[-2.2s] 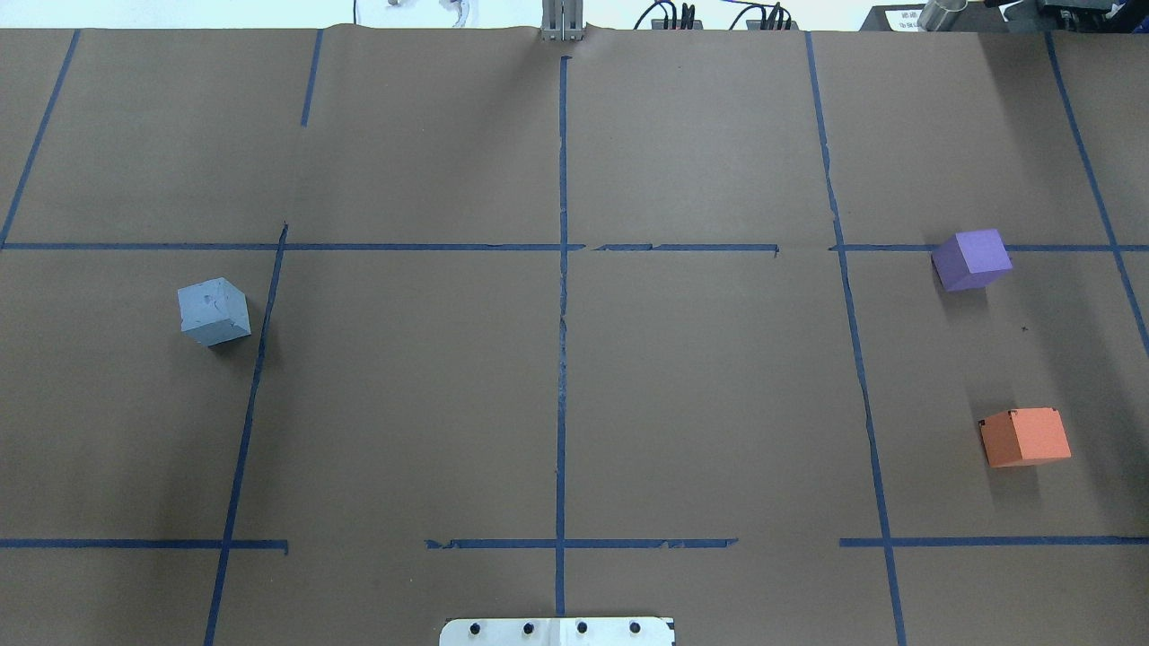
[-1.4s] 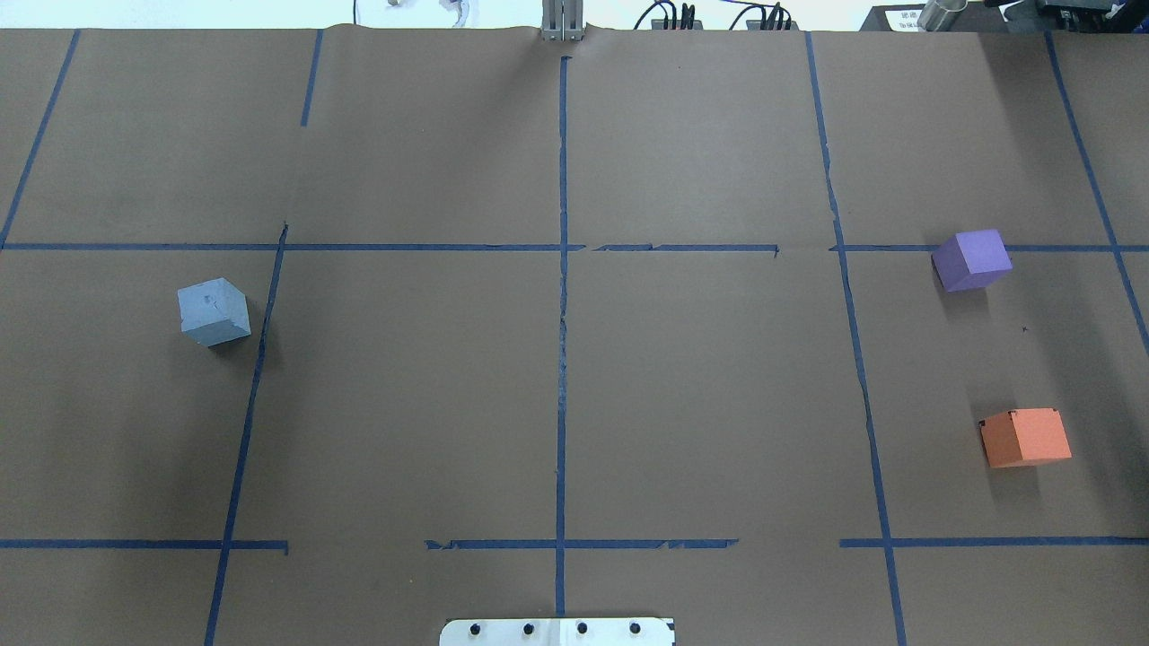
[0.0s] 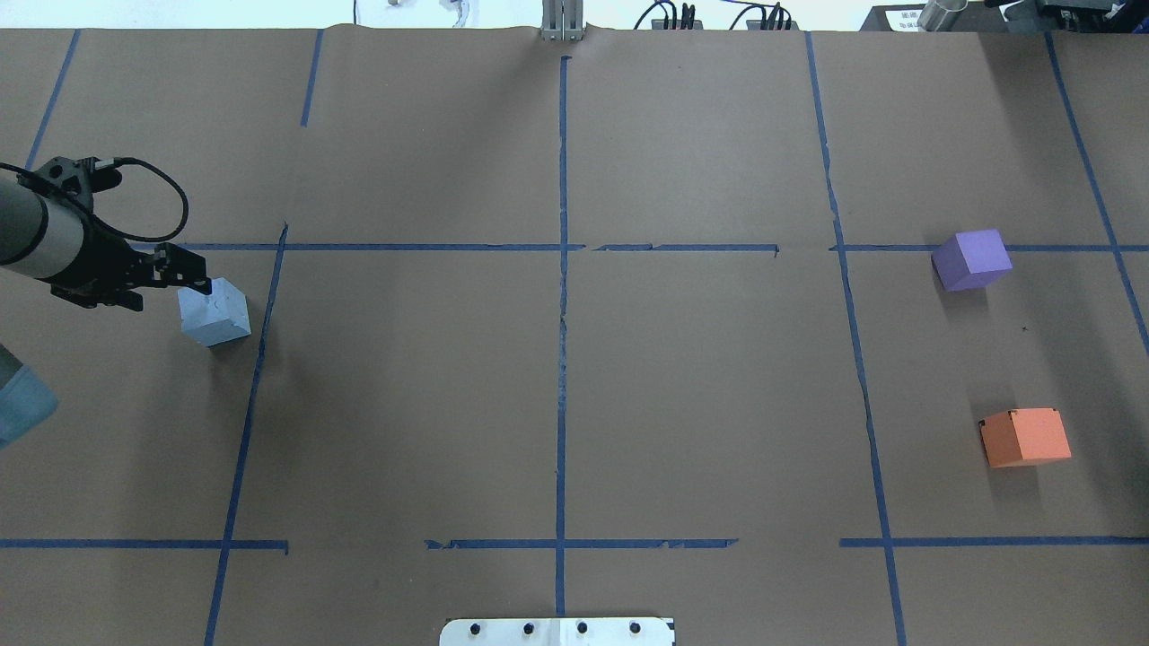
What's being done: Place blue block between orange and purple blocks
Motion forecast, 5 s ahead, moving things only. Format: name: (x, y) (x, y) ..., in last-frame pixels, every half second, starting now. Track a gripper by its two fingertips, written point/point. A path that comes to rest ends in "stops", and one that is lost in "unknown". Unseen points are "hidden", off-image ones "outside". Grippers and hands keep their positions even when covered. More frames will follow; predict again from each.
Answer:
light blue block: (214, 312) (214, 312) (214, 312) (219, 305) (334, 293) (482, 301) (550, 314) stops
robot's left gripper: (142, 304)/(207, 289) (175, 318)/(239, 304) (189, 328)/(252, 317) (201, 322)/(245, 314) (301, 284)/(346, 277) (473, 311)/(518, 311) (535, 327)/(589, 331) (463, 268)/(533, 270) (237, 191)/(311, 203) outside/(70, 182) outside/(28, 191)
robot's right gripper: outside outside outside outside outside outside outside outside outside (963, 214)/(1029, 204) (678, 262)/(747, 254)

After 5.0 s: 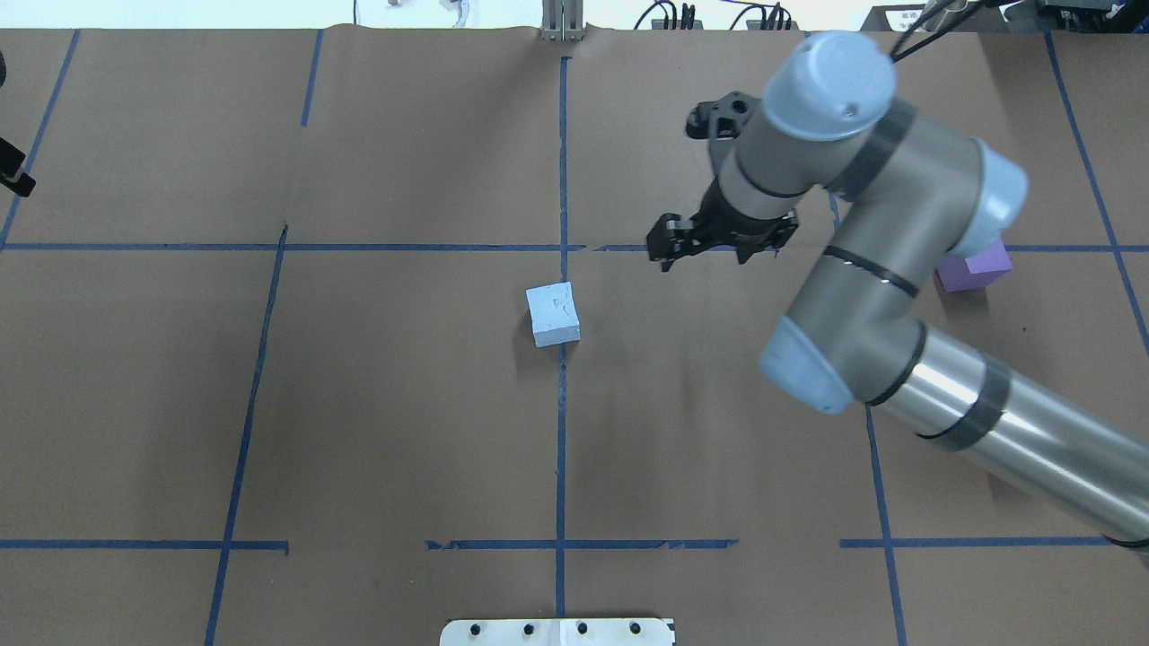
light blue block: (553, 314) (553, 314) (553, 314) (553, 314) (556, 314) (690, 287) (832, 259) (878, 285) (925, 312) (970, 337) (970, 337)
robot's right gripper: (666, 264)/(735, 256) (528, 283)/(596, 273) (525, 310)/(590, 297) (523, 319)/(586, 305) (535, 317)/(572, 310) (614, 270)/(651, 266) (807, 257)/(845, 256) (957, 297)/(994, 294) (969, 321)/(1007, 320) (949, 320)/(1013, 314) (1051, 268)/(1118, 257)

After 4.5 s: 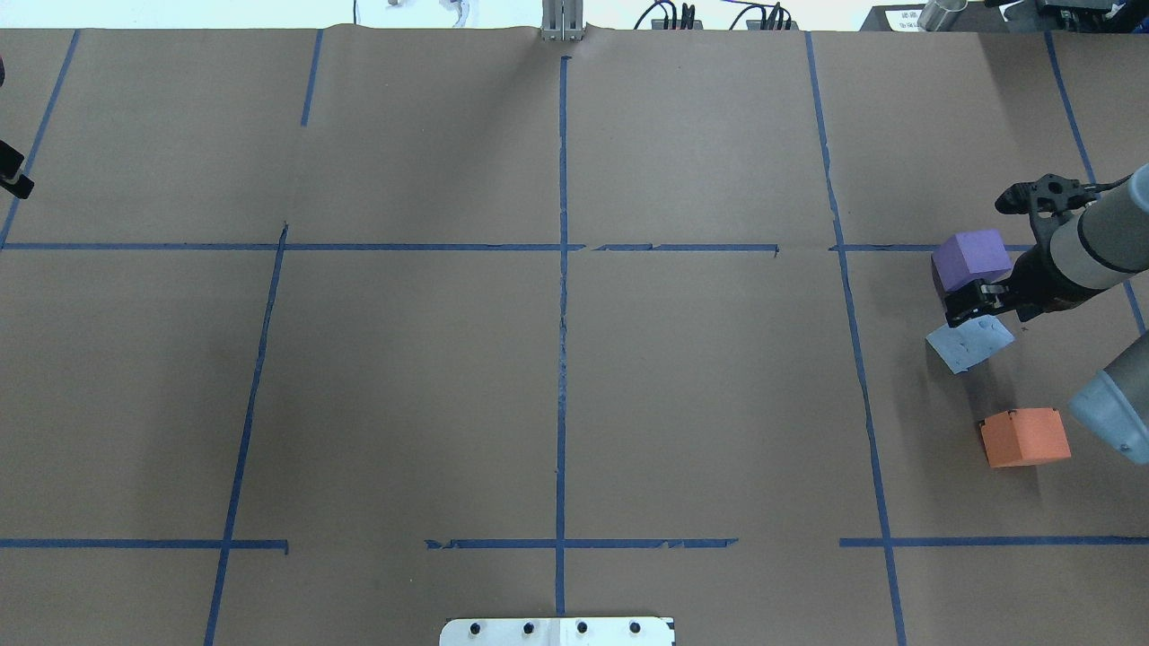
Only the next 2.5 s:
robot's left gripper: outside/(27, 194) outside/(26, 194) outside outside outside outside
robot's right gripper: (949, 320)/(1013, 315) (1045, 270)/(1112, 259) outside outside stops

